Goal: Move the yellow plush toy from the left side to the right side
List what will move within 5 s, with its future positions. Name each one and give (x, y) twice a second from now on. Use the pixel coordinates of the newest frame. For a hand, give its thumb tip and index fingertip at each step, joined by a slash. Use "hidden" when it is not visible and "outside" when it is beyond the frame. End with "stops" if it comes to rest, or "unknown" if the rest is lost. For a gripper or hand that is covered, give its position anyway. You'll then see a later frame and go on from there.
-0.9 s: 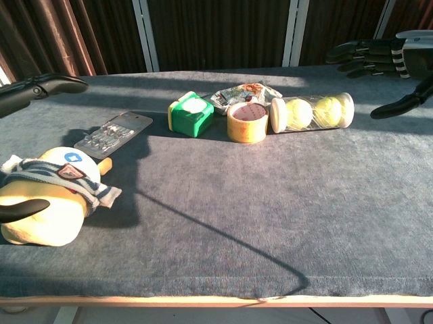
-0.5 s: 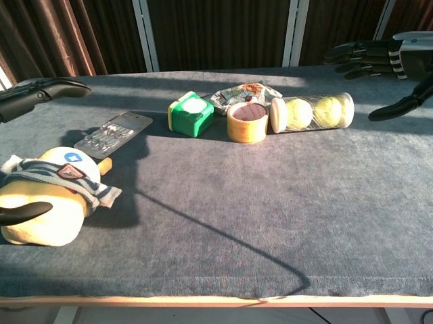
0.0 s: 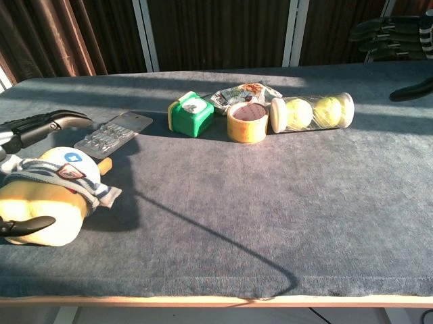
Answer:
yellow plush toy: (52, 198) (50, 198) (45, 197) (42, 193) (92, 133) (148, 124) (181, 152) (171, 180) (180, 192) (187, 194) (185, 194)
left robot hand: (55, 219)/(93, 122) (53, 236)/(90, 154) (49, 227)/(78, 151) (51, 210)/(64, 160) (104, 150)/(117, 97) (165, 138)/(175, 78) (200, 169)/(209, 82) (198, 177)/(206, 87) (100, 178)/(121, 90) outside outside
right robot hand: (390, 97)/(349, 36) outside outside outside outside outside outside outside outside outside (344, 157)/(285, 78)

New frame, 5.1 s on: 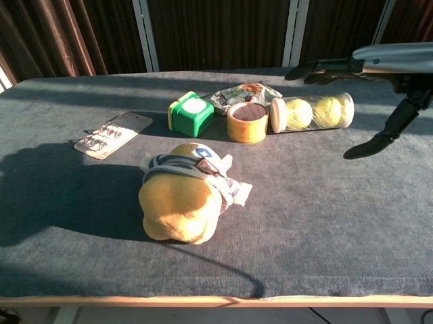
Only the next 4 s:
yellow plush toy: (185, 194) (185, 194) (181, 190) (200, 166) (280, 146) (398, 164) (376, 159) (410, 171) (405, 169)
right robot hand: (344, 157)/(285, 78) (243, 183)/(197, 123) (206, 202)/(172, 146) (223, 176)/(203, 132) (311, 156)/(273, 111) (432, 169)/(393, 126) outside outside outside

